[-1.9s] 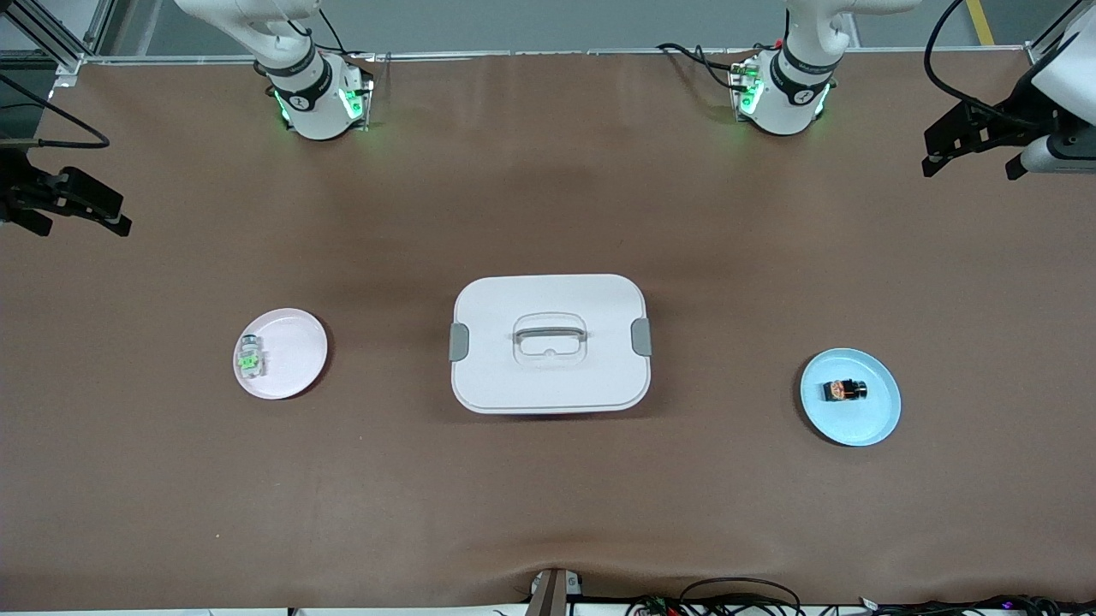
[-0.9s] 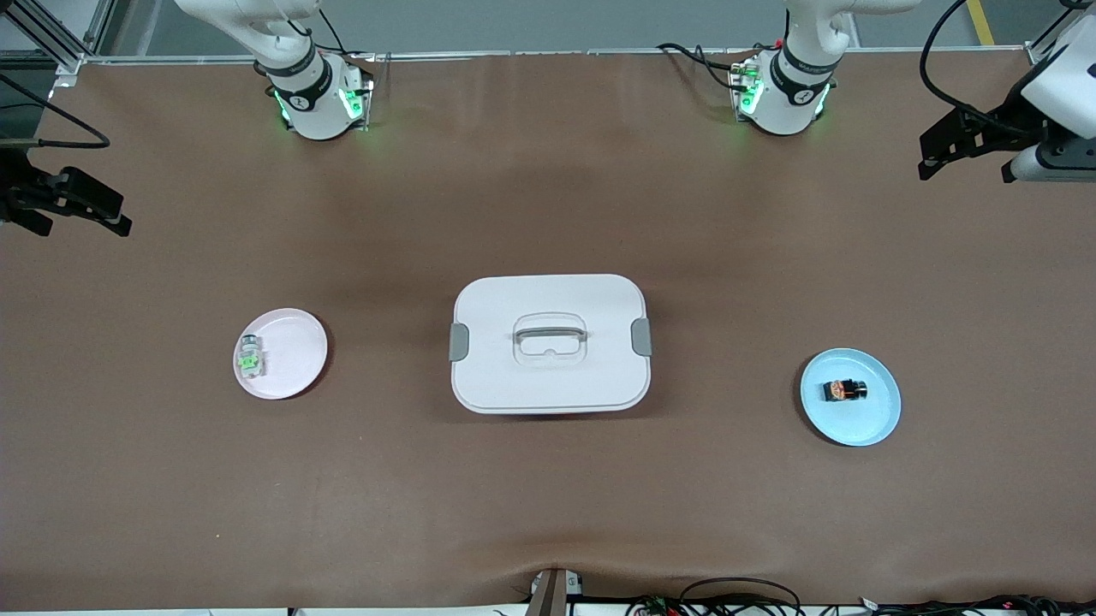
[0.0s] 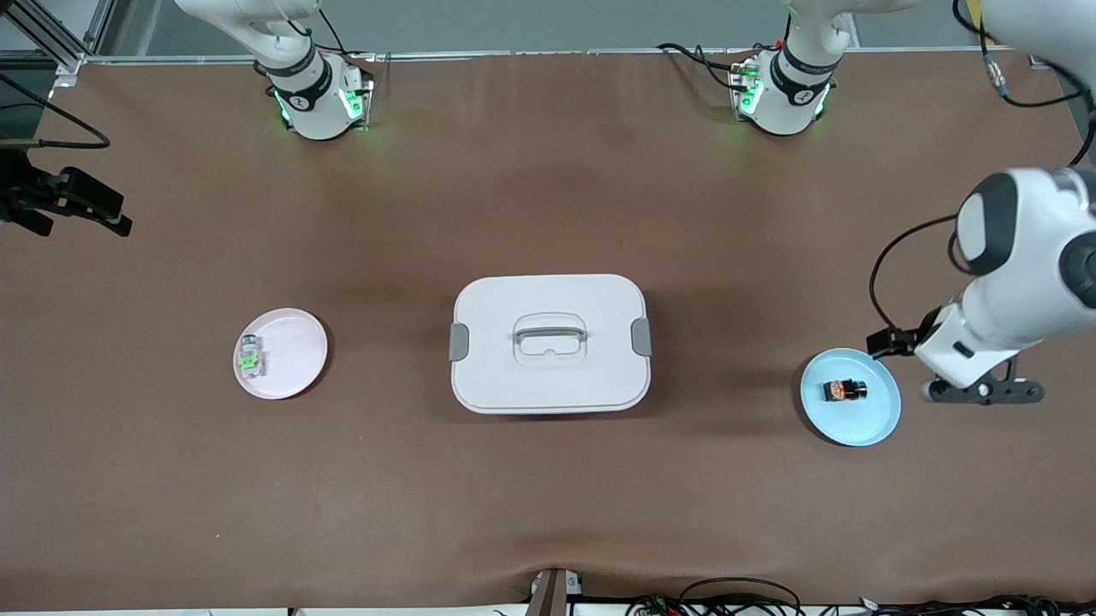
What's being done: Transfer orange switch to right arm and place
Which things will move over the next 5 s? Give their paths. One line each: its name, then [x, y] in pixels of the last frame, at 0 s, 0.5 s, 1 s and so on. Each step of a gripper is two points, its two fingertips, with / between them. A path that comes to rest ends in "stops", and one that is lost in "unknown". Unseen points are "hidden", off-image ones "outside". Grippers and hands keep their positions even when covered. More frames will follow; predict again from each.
orange and black switch: [844, 390] [844, 390] [844, 390] [844, 390] [852, 389] [867, 388] [882, 384] [879, 334] [812, 268] [723, 242] [634, 217]
robot's left gripper: [877, 353]/[938, 353] [836, 386]/[887, 386] [837, 389]/[885, 389] [827, 388]/[875, 389] [822, 388]/[866, 389] [834, 398]/[870, 397] [863, 385]/[902, 382] [862, 332]/[903, 325] [793, 268]/[828, 249] [672, 241]/[701, 215] [587, 208]/[612, 175]
robot's right gripper: [53, 229]/[126, 229] [53, 229]/[126, 229] [53, 229]/[126, 229] [53, 229]/[126, 229] [53, 229]/[126, 229] [53, 229]/[126, 229] [53, 229]/[126, 229] [49, 229]/[122, 230] [48, 230]/[121, 230] [59, 230]/[129, 229] [132, 238]/[182, 230]

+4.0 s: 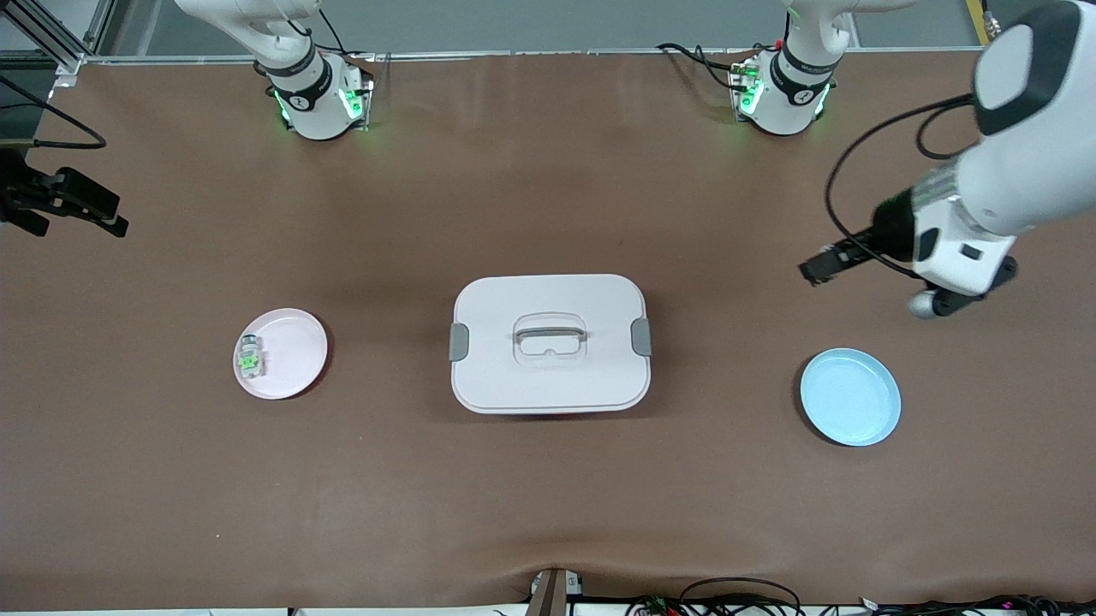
orange and black switch: [820, 270] [731, 245] [642, 219] [553, 194] [547, 205] [543, 216] [539, 225] [538, 231] stops
robot's left gripper: [805, 271]/[840, 253] [683, 244]/[712, 218] [594, 210]/[619, 178] [540, 200]/[566, 167] [534, 210]/[558, 176] [534, 222]/[558, 188] [530, 237]/[551, 203] [526, 249]/[547, 214] stops
robot's right gripper: [49, 229]/[122, 230] [57, 230]/[128, 229] [119, 237]/[173, 229] [266, 224]/[297, 216] [365, 210]/[385, 201] [450, 193]/[471, 181] [477, 202]/[503, 192] [515, 219]/[545, 210] [529, 235]/[560, 230] [537, 242]/[558, 238] [542, 244]/[555, 241]

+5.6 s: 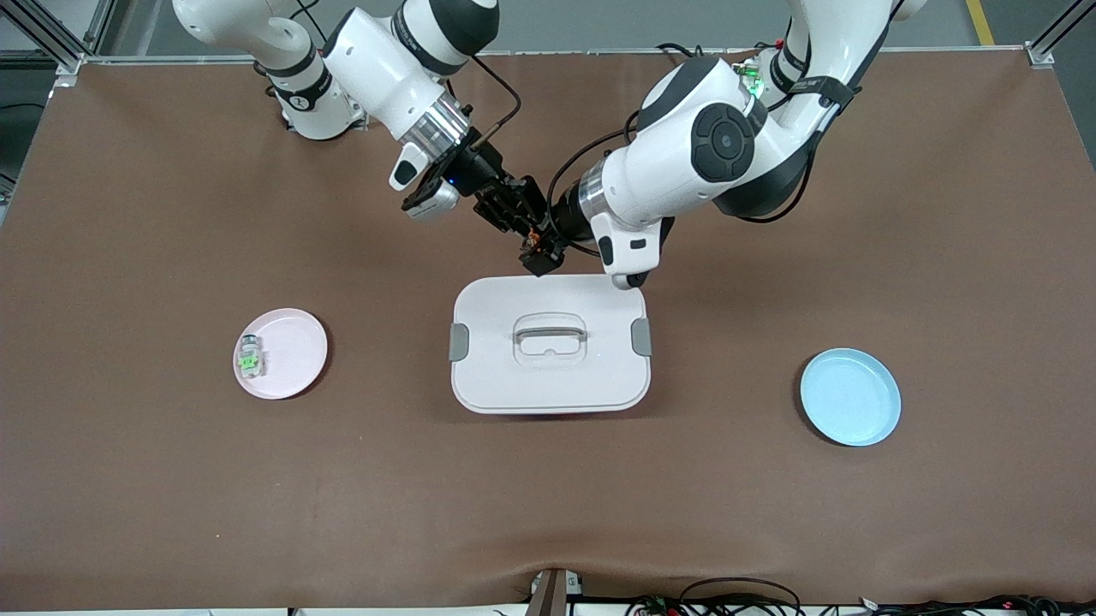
orange and black switch: [536, 234] [491, 237] [446, 239] [386, 248] [295, 273] [258, 296] [257, 307] [263, 312] [278, 329] [294, 343] [297, 347]
robot's left gripper: [526, 258]/[552, 215] [557, 287]/[585, 241] [653, 329]/[688, 288] [759, 312]/[818, 288] [844, 278]/[915, 264] [863, 229]/[937, 222] [900, 179]/[973, 179] [898, 177]/[970, 178] [895, 186]/[967, 186] stops
robot's right gripper: [543, 243]/[556, 241] [540, 244]/[555, 240] [458, 235]/[479, 229] [379, 251]/[399, 238] [279, 286]/[294, 267] [237, 309]/[249, 290] [261, 315]/[271, 298] [260, 320]/[269, 304] [273, 343]/[280, 327] [290, 354]/[297, 338] [295, 360]/[301, 344]

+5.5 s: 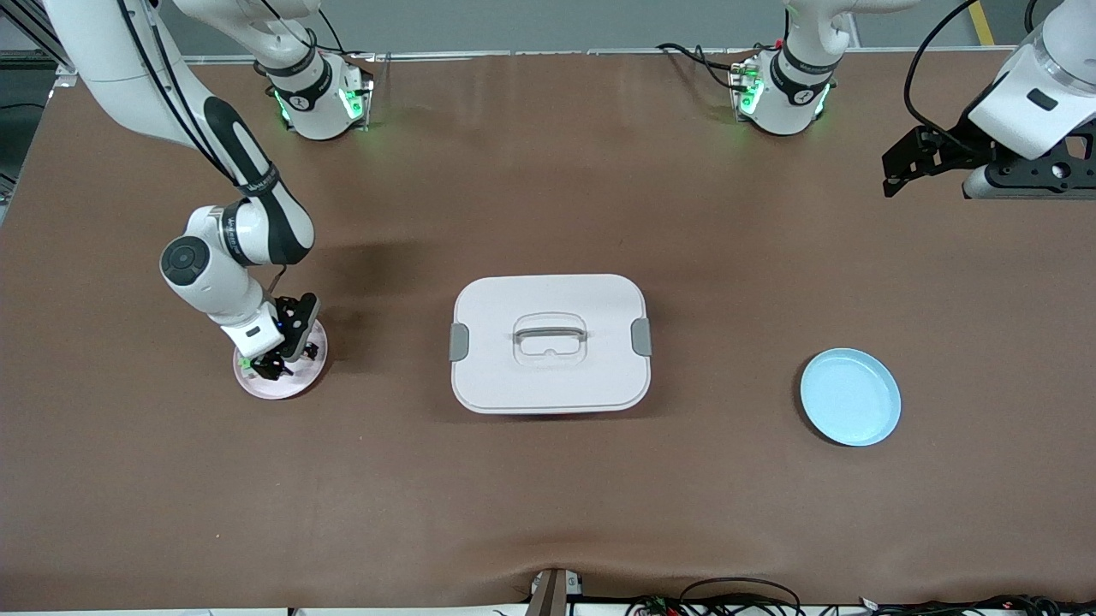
robot's left gripper: [889, 191]/[961, 193] [889, 191]/[961, 193] [889, 191]/[961, 193] [889, 191]/[962, 193] [890, 191]/[962, 193] [891, 191]/[963, 192] [891, 190]/[964, 192] [891, 187]/[963, 189] [890, 181]/[963, 183] [888, 173]/[961, 175] [898, 169]/[972, 170]
robot's right gripper: [286, 373]/[303, 333] [271, 366]/[287, 321] [226, 342]/[251, 295] [153, 324]/[196, 283] [124, 311]/[181, 282] [112, 301]/[175, 279] [53, 287]/[126, 273] [34, 273]/[110, 263] [14, 254]/[89, 249] [43, 240]/[110, 241] [43, 238]/[111, 239]

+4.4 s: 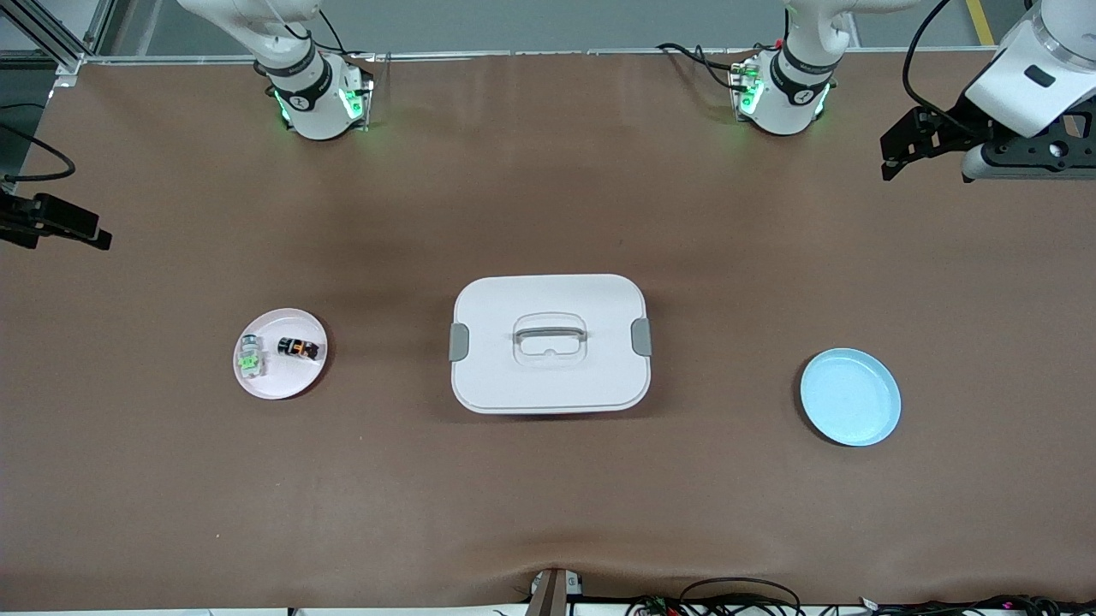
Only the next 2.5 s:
robot's right gripper: [39, 241]/[107, 242] [45, 238]/[112, 239] [36, 230]/[106, 230] [35, 219]/[106, 217] [39, 211]/[111, 205] [39, 203]/[110, 198]

